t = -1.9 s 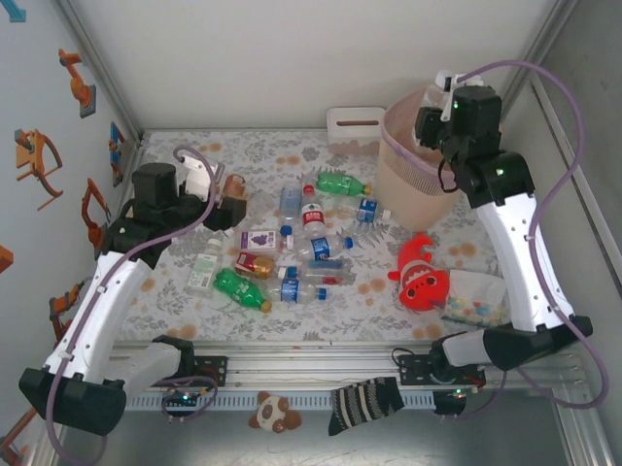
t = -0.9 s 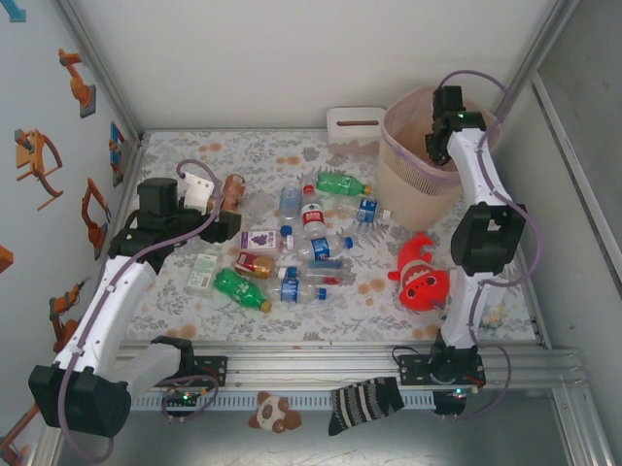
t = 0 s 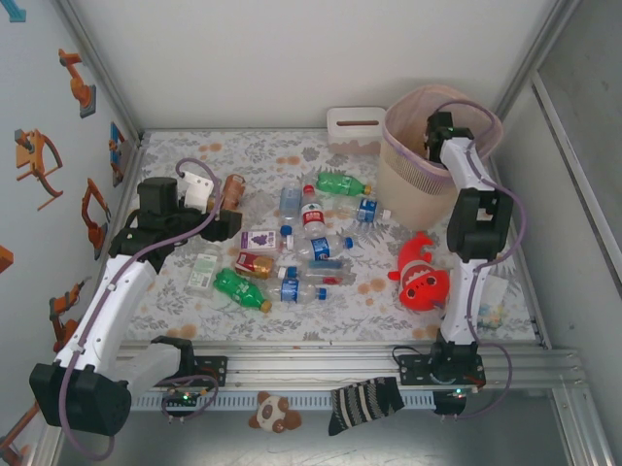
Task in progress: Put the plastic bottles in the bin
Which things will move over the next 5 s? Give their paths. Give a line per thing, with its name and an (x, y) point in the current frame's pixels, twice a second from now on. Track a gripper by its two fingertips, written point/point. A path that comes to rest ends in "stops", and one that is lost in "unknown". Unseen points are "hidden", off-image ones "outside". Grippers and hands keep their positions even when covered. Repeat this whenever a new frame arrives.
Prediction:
clear bottle with pale green label: (203, 270) (203, 270) (203, 270) (203, 270) (203, 270) (203, 270) (203, 270) (204, 263) (210, 232) (234, 214) (247, 220)
robot's left gripper: (214, 205)/(238, 214) (213, 206)/(238, 214) (212, 209)/(237, 214) (211, 235)/(236, 234) (194, 255)/(220, 253) (194, 257)/(220, 258) (198, 260)/(222, 262) (199, 258)/(220, 260) (203, 215)/(224, 219) (230, 204)/(246, 219) (241, 204)/(255, 221)
robot's right gripper: (429, 183)/(448, 181) (435, 157)/(464, 157) (441, 136)/(470, 140) (436, 143)/(463, 148) (433, 152)/(458, 158) (436, 152)/(461, 159) (436, 153)/(462, 160) (438, 154)/(463, 161) (407, 158)/(430, 162) (338, 176)/(360, 173) (281, 200)/(302, 192)

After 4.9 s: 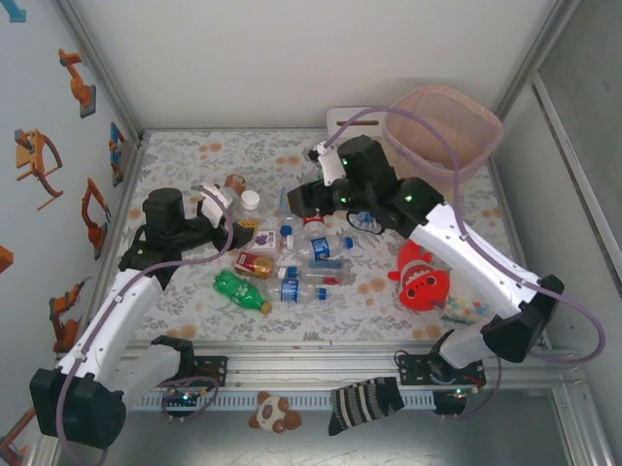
clear bottle with pale green label: (247, 220) (247, 220) (249, 217) (254, 212) (259, 207) (293, 179) (364, 130) (428, 106) (432, 126) (426, 147) (425, 153)
robot's right gripper: (291, 196)/(312, 189) (253, 207)/(274, 199) (240, 213)/(261, 206) (240, 211)/(256, 206) (245, 207)/(259, 202) (287, 172)/(302, 168) (360, 122)/(378, 121) (434, 91)/(453, 95) (434, 117)/(448, 124) (413, 147)/(424, 156) (413, 159)/(432, 170)

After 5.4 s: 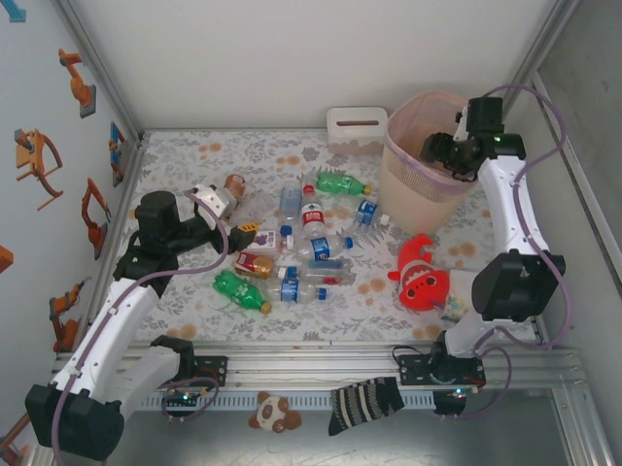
brown coffee bottle: (230, 198) (230, 198) (230, 198) (230, 198) (230, 198) (229, 198) (224, 196) (222, 175) (243, 158) (278, 160) (301, 171)
robot's left gripper: (237, 199)/(257, 223) (234, 198)/(254, 220) (216, 188)/(242, 198) (214, 197)/(236, 200) (217, 197)/(238, 200) (220, 201)/(239, 203) (220, 200)/(235, 202) (209, 172)/(225, 175) (237, 154)/(249, 158) (277, 160)/(284, 173) (305, 175)/(308, 193)
robot's right gripper: (430, 153)/(454, 163) (442, 146)/(467, 155) (446, 142)/(470, 152) (443, 149)/(466, 158) (440, 149)/(462, 159) (439, 150)/(461, 160) (438, 152)/(459, 162) (429, 150)/(449, 159) (388, 151)/(407, 153) (348, 159)/(364, 147) (318, 181)/(333, 152)

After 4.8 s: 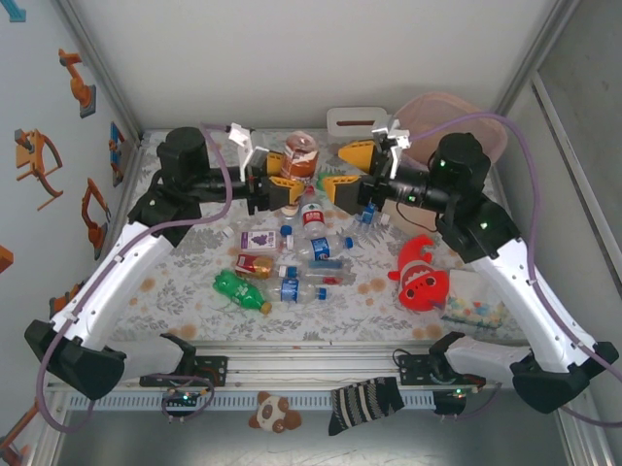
brown coffee bottle: (297, 169) (307, 174) (321, 171) (343, 153) (365, 136) (420, 112) (432, 130) (434, 153) (435, 163) stops
robot's left gripper: (297, 170)/(302, 186) (312, 179)/(314, 198) (312, 180)/(315, 200) (306, 175)/(310, 205) (283, 169)/(295, 196) (236, 174)/(256, 191) (227, 195)/(249, 210) (228, 208)/(248, 221) stops
robot's right gripper: (325, 179)/(340, 155) (311, 176)/(324, 151) (312, 173)/(319, 156) (313, 170)/(321, 154) (359, 125)/(376, 118) (416, 95)/(438, 89) (425, 118)/(442, 109) (425, 147)/(440, 138) (425, 166)/(440, 157) (426, 166)/(450, 155) (431, 150)/(458, 141)

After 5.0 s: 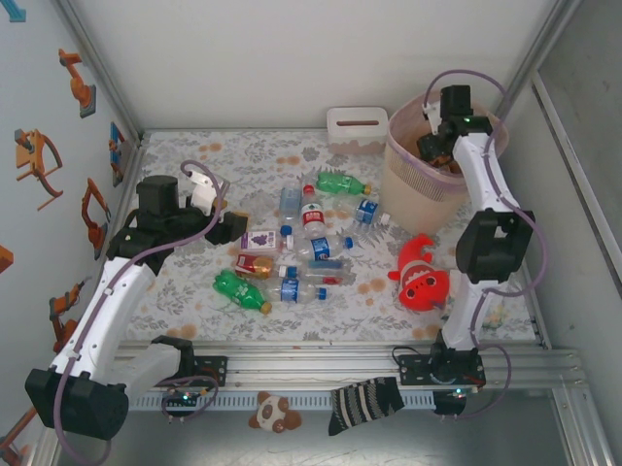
blue-label water bottle with white cap: (361, 210) (361, 210) (361, 210) (361, 210) (361, 210) (361, 210) (362, 215) (362, 213) (361, 204) (356, 175) (361, 137)
robot's right gripper: (431, 150)/(458, 141) (436, 125)/(466, 118) (384, 139)/(409, 123) (344, 188)/(359, 167) (342, 207)/(354, 185) (340, 208)/(352, 186) (342, 220)/(352, 199) (343, 218)/(352, 200) (341, 207)/(351, 190) (333, 174)/(347, 158) (339, 128)/(359, 113)

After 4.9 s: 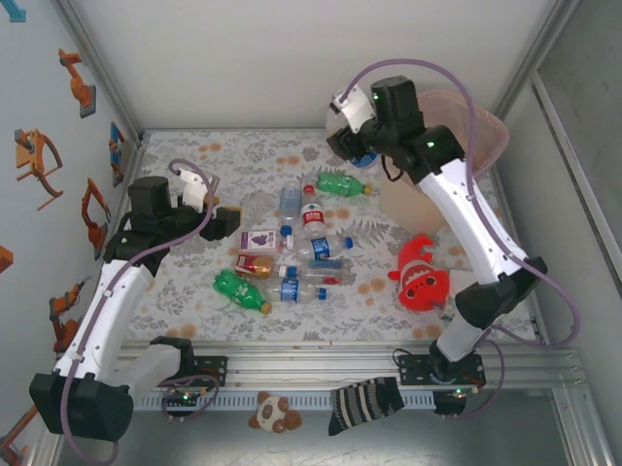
blue-label water bottle with white cap: (354, 143) (407, 103) (441, 114) (447, 145) (450, 161) (450, 167) (447, 170) (445, 174) (445, 174) hidden (445, 174)
robot's right gripper: (335, 135)/(354, 119) (392, 88)/(416, 77) (438, 90)/(463, 89) (447, 131)/(467, 138) (455, 146)/(468, 159) (448, 156)/(466, 176) (460, 140)/(479, 164) (446, 113)/(467, 130) (384, 122)/(408, 115) (347, 174)/(360, 152) (342, 193)/(348, 170)

